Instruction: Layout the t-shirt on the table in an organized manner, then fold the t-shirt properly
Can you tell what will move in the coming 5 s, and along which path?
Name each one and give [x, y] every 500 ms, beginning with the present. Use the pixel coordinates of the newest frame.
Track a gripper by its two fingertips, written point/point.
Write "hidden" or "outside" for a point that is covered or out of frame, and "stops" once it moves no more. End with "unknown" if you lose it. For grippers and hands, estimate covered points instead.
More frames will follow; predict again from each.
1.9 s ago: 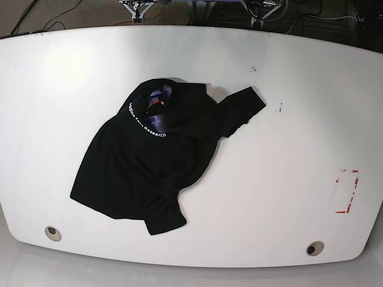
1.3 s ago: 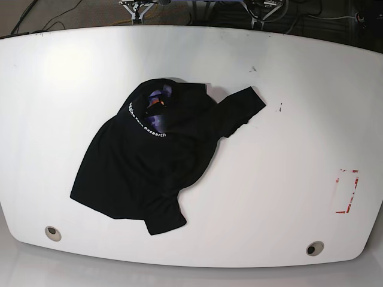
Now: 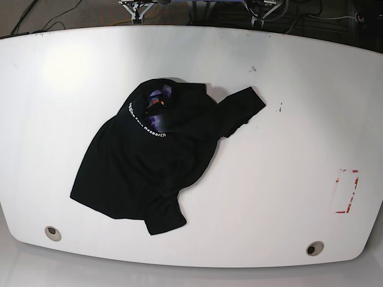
robot's left gripper: [255, 8]/[254, 8] [255, 8]/[255, 8] [256, 7]/[255, 7] [269, 8]/[268, 8] [259, 4]/[259, 4] [260, 9]/[259, 9] [264, 6]/[263, 6] [278, 6]/[264, 4] [288, 4]/[274, 2] outside outside
robot's right gripper: [145, 1]/[145, 1] [144, 1]/[144, 1] [143, 1]/[143, 1] [126, 3]/[126, 3] [140, 1]/[140, 1] [139, 4]/[138, 3] outside outside outside outside outside

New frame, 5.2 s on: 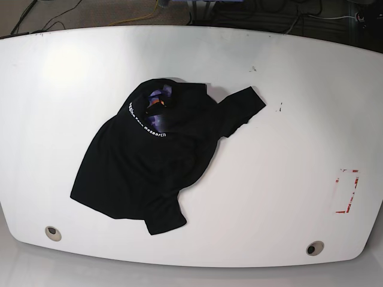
robot's left gripper: outside [315, 8]/[298, 6] [319, 23]/[301, 21] [324, 36]/[306, 36] [325, 56]/[307, 57] [327, 75]/[309, 76] [327, 97]/[308, 100] [326, 118]/[307, 121] [326, 126]/[308, 129] [333, 140]/[314, 144] [336, 148]/[318, 153]
robot's right gripper: outside outside [117, 2]/[104, 2] [117, 16]/[103, 16] [114, 38]/[101, 38] [114, 60]/[100, 59] [112, 88]/[98, 87] [123, 114]/[109, 113] [143, 134]/[128, 135] [149, 136]/[134, 137] [150, 135]/[135, 137]

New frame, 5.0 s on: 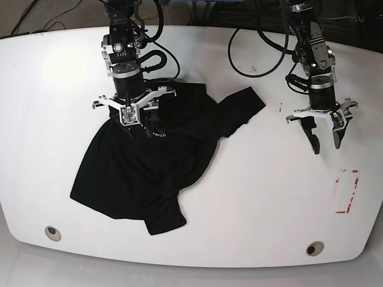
black t-shirt: [157, 154] [157, 154] [157, 154] [157, 154] [157, 154] [157, 154] [156, 158] [155, 161] stops
robot's left gripper: [336, 148]/[318, 153] [330, 135]/[313, 139] [359, 133]/[342, 138] [372, 129]/[355, 134] [357, 133]/[340, 136] [357, 133]/[340, 136] [357, 131]/[339, 134] stops
robot's right gripper: [150, 135]/[135, 137] [186, 123]/[172, 127] [214, 106]/[201, 112] [212, 90]/[199, 98] [202, 83]/[190, 91] [204, 73]/[187, 86] [199, 88]/[183, 101] [196, 93]/[184, 104] [203, 100]/[188, 112] [201, 100]/[186, 113] [198, 103]/[192, 108]

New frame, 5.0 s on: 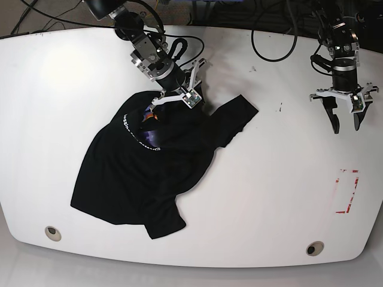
black t-shirt: [154, 161] [154, 158] [153, 158] [152, 161] [147, 169] [140, 177] [140, 184] [139, 191] [137, 196] stops
robot's left gripper: [357, 130]/[339, 133] [357, 130]/[339, 133] [357, 132]/[340, 135] [358, 135]/[340, 137] [343, 145]/[324, 144] [342, 152]/[323, 151] [344, 162]/[325, 162] [318, 170]/[299, 166] [283, 191]/[263, 184] [258, 190]/[238, 181] [248, 176]/[217, 163]
robot's right gripper: [198, 103]/[192, 108] [194, 94]/[193, 95] [197, 103]/[196, 104] [186, 132]/[185, 133] [169, 157]/[168, 158] [139, 187]/[138, 188] [120, 214]/[118, 215] [92, 258]/[90, 259] [73, 282]/[71, 282] outside outside

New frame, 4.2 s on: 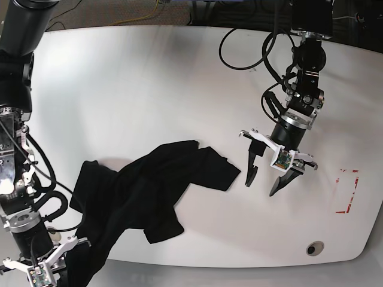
black t-shirt: [135, 198] [134, 197] [134, 197] [133, 196] [133, 196] [133, 196] [132, 195] [132, 195] [139, 206] [145, 220] [151, 236]
robot's left gripper: [270, 193]/[250, 185] [253, 181]/[224, 168] [241, 173]/[213, 160] [240, 179]/[213, 168] [236, 174]/[210, 163] [224, 169]/[213, 164] [220, 166]/[218, 166] [218, 177]/[216, 177] [264, 203]/[263, 202] [288, 253]/[286, 252] outside
robot's right gripper: outside outside outside outside outside [77, 285]/[76, 285] [79, 285]/[77, 285] [72, 278]/[70, 279] [53, 278]/[52, 278] [27, 286]/[26, 286] outside

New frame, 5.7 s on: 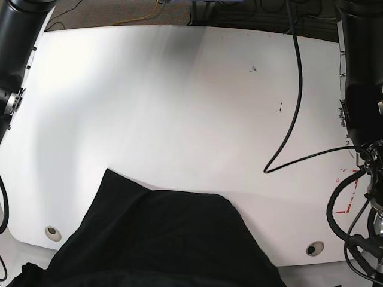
black t-shirt: [157, 249] [104, 234] [64, 228] [49, 227] [55, 228] [67, 229] [90, 227] [153, 234] [187, 236] [169, 226] [159, 223]
robot's left gripper: outside outside outside outside [331, 272]/[298, 271] [319, 248]/[287, 246] [344, 241]/[313, 241] outside/[358, 241] outside/[355, 236] [323, 232]/[293, 225] [258, 199]/[230, 187]

